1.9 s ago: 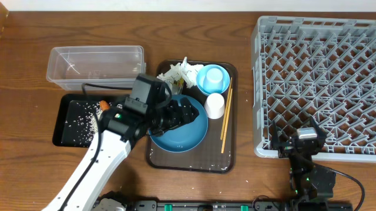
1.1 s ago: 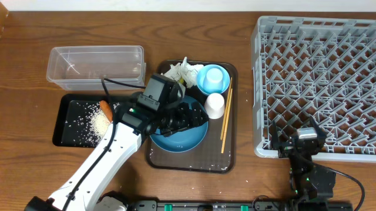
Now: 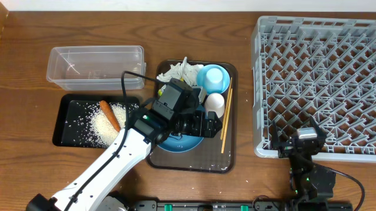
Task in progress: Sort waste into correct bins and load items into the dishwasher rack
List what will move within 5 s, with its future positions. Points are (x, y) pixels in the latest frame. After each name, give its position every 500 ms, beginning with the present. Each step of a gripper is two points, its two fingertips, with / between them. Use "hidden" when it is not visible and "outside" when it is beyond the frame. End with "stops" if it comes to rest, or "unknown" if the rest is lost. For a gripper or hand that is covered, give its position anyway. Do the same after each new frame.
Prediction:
robot's left gripper: (197, 123)/(221, 126) (197, 117)/(221, 122) (197, 106)/(221, 114) (193, 96)/(217, 103) (163, 80)/(190, 81) (154, 80)/(180, 79) (154, 87)/(179, 86) (157, 90)/(178, 91) (155, 90)/(172, 91) (157, 90)/(169, 91) (158, 92)/(169, 93)

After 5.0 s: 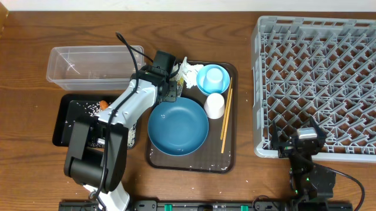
yellow foil wrapper: (176, 83) (176, 83) (173, 77) (167, 67) (126, 46) (117, 69) (115, 71) stops
robot's left gripper: (158, 92)/(169, 93) (163, 93)/(163, 93) (160, 84)/(161, 84) (152, 80)/(153, 80) (114, 66)/(115, 65) (98, 74)/(117, 61) (154, 68)/(175, 65) (169, 57)/(192, 60) (165, 56)/(186, 60) (165, 62)/(185, 67) (166, 63)/(179, 66)

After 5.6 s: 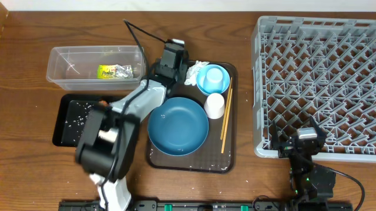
robot's left gripper: (173, 60)/(173, 60) (152, 42)/(152, 42) (96, 52)/(115, 46) (137, 51)/(161, 49) (165, 77)/(188, 81) (167, 75)/(189, 81) (169, 78)/(188, 85) (171, 79)/(190, 85) (180, 82)/(184, 83) (179, 66)/(180, 66) (170, 62)/(188, 66)

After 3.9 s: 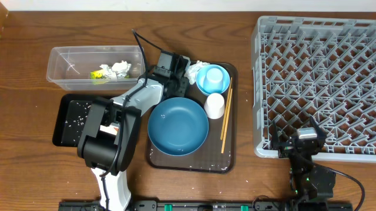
crumpled white napkin: (194, 72) (195, 71) (195, 71) (196, 70) (196, 69) (196, 69) (193, 57) hidden hidden hidden hidden
robot's left gripper: (178, 82)/(185, 84) (181, 72)/(182, 72) (168, 60)/(187, 64) (172, 71)/(189, 76) (175, 75)/(191, 80) (183, 74)/(188, 76) (185, 67)/(186, 67) (152, 50)/(153, 50) (99, 62)/(111, 56) (93, 67)/(113, 56) (106, 46)/(111, 44)

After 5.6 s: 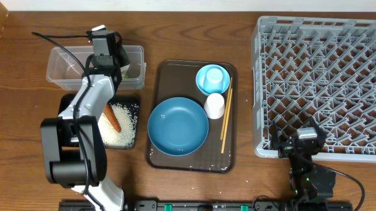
robot's left gripper: (109, 53)/(110, 52) (105, 66)/(106, 65) (93, 54)/(100, 51) (76, 60)/(101, 48) (54, 95)/(79, 77) (35, 120)/(52, 94) stops
robot's right gripper: (274, 121)/(308, 118) (274, 121)/(308, 118) (274, 121)/(308, 118) (274, 121)/(308, 118) (274, 121)/(308, 118) (249, 136)/(273, 119) (257, 139)/(273, 118) (259, 92)/(279, 79) (206, 75)/(233, 70) (200, 96)/(228, 87) (198, 103)/(225, 97)

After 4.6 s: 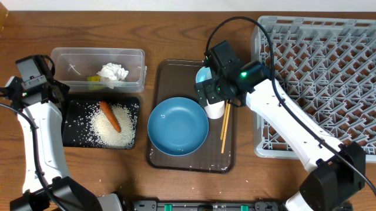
white cup: (214, 105) (214, 105) (214, 105) (218, 101) (224, 92) (230, 83) (284, 68) (320, 74) (342, 86) (342, 88) (341, 89)
robot's right gripper: (200, 95)/(228, 87) (198, 105)/(225, 98) (203, 103)/(229, 99) (203, 105)/(227, 101) (207, 105)/(223, 103) (209, 93)/(226, 91) (282, 60)/(300, 65) (360, 66)/outside (348, 65)/(368, 80) (339, 63)/(358, 79) (263, 31)/(288, 39)

